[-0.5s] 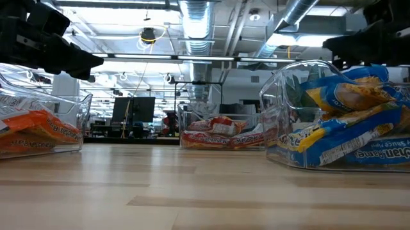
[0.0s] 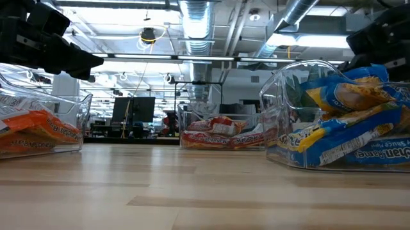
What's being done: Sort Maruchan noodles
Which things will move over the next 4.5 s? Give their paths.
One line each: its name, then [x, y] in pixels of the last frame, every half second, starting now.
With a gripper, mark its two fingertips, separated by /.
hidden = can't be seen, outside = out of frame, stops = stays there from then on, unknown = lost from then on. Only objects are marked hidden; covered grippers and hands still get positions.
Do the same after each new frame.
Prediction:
robot's right gripper: [319, 83]/[319, 83] [319, 81]/[319, 81] [324, 68]/[324, 68] [321, 68]/[320, 68] stops

